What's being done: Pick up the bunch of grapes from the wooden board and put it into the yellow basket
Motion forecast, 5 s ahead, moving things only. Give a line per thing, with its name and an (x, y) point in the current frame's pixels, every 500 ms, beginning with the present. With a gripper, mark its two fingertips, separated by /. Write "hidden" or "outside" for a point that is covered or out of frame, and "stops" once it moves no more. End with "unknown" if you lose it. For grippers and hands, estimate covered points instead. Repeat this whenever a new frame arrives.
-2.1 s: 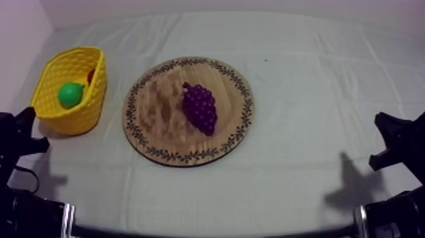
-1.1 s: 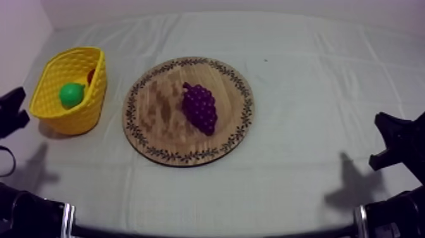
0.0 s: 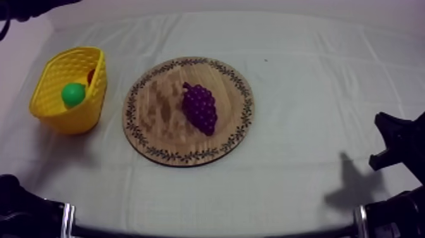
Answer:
purple bunch of grapes: (200, 109) (200, 109) (200, 109) (200, 109) (200, 109) (200, 109) (200, 109) (196, 102) (189, 89) (156, 73) (94, 57)
robot's left gripper: (86, 0)/(86, 0) (154, 36)/(154, 36) (158, 53)/(195, 56) (158, 63)/(214, 65) (169, 88)/(223, 90) (174, 96)/(220, 98) (177, 107)/(220, 112) (183, 104)/(215, 109) (182, 95)/(212, 100) (151, 65)/(183, 71) (82, 43)/(111, 50)

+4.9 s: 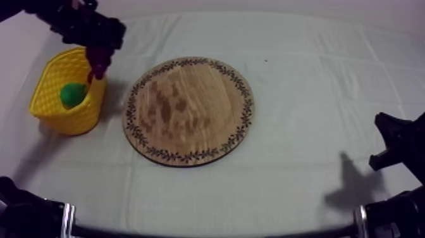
purple bunch of grapes: (97, 56) (83, 64) (68, 72) (64, 84) (76, 100) stops
green toy fruit: (72, 94) (73, 94) (73, 94) (73, 91) (74, 82) (70, 88) stops
robot's left gripper: (95, 44)/(124, 52) (57, 53)/(84, 57) (55, 66)/(80, 69) (53, 67)/(88, 71) (55, 60)/(82, 63) (58, 46)/(60, 46) (40, 54)/(40, 54) (33, 99)/(34, 99) (37, 111)/(37, 111) (35, 115)/(35, 115) (32, 115)/(33, 115)

